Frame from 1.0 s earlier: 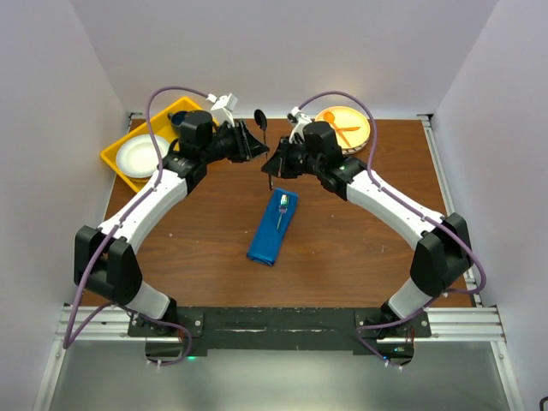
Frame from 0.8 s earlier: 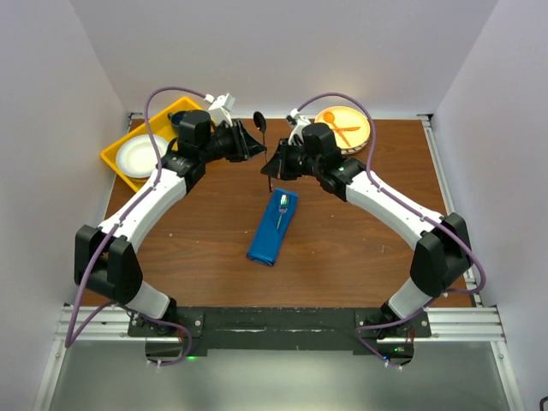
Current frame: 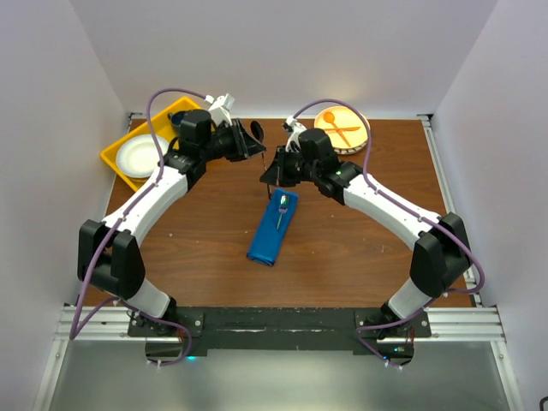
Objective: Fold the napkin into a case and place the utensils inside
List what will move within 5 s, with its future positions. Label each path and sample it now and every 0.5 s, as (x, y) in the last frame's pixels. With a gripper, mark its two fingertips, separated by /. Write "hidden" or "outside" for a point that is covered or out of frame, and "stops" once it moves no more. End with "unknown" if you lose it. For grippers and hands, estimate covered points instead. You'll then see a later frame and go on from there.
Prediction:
black spoon: (263, 159) (262, 158) (270, 171) (276, 177) (280, 179) (283, 180) (282, 184) (281, 189) (280, 192) (278, 194) (276, 198)
robot's left gripper: (262, 148)/(265, 148) (265, 146)/(265, 146) (273, 159)/(273, 159) (281, 171)/(281, 171) (284, 169)/(284, 169) (288, 170)/(288, 170) (286, 177)/(286, 177) (285, 186)/(285, 186) (283, 189)/(283, 189) (279, 193)/(279, 193) (275, 200)/(275, 200)
robot's right gripper: (262, 179)/(262, 179) (257, 180)/(268, 179) (298, 183)/(303, 183) (296, 196)/(303, 197) (295, 199)/(300, 199) (295, 198)/(295, 198) stops

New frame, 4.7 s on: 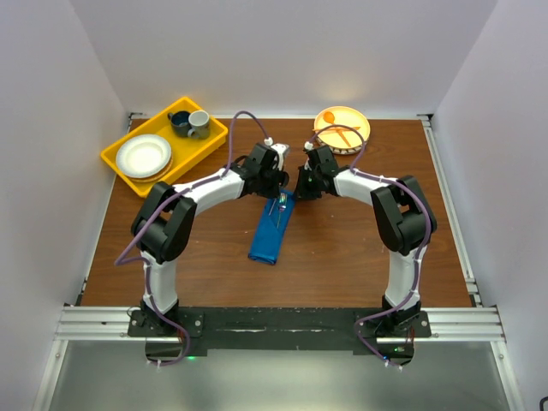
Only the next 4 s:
black spoon: (277, 195) (275, 199) (273, 203) (272, 204) (272, 205) (272, 205) (268, 203) stops
robot's left gripper: (278, 195)/(278, 195) (274, 202)/(274, 202) (273, 205)/(273, 205) (272, 208)/(272, 208) (271, 208)/(274, 209) (269, 200)/(281, 203) (246, 163)/(269, 168) (230, 151)/(250, 162) (207, 146)/(230, 159)
robot's right gripper: (295, 197)/(295, 197) (295, 197)/(295, 197) (295, 196)/(295, 196) (296, 195)/(296, 195) (296, 195)/(296, 195) (296, 195)/(296, 195) (288, 192)/(288, 192) (273, 177)/(292, 173) (315, 168)/(340, 157)

